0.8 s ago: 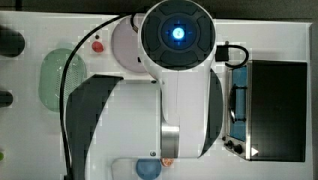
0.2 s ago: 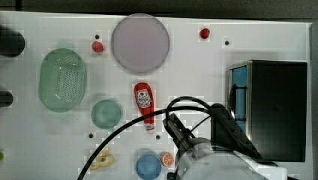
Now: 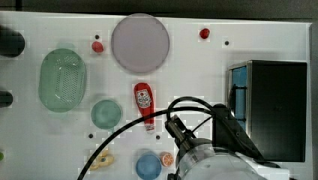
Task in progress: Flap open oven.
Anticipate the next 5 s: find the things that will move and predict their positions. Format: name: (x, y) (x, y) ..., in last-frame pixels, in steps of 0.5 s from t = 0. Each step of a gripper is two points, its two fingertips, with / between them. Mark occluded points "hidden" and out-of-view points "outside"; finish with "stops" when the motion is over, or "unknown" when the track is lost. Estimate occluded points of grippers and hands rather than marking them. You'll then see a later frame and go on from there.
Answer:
blue oven door with black handle: (238, 103) (238, 103) (238, 103) (238, 103) (238, 103) (238, 103) (238, 103) (238, 103) (232, 103) (220, 103) (211, 102)
robot gripper: (207, 173)/(225, 162) (226, 159)/(244, 147) (253, 147)/(271, 135) (273, 132)/(289, 120) (263, 113)/(278, 101) (244, 105)/(257, 95) (236, 105)/(247, 97) (231, 104)/(240, 98) (224, 103)/(229, 100) (209, 104)/(212, 101) (194, 106)/(197, 102)

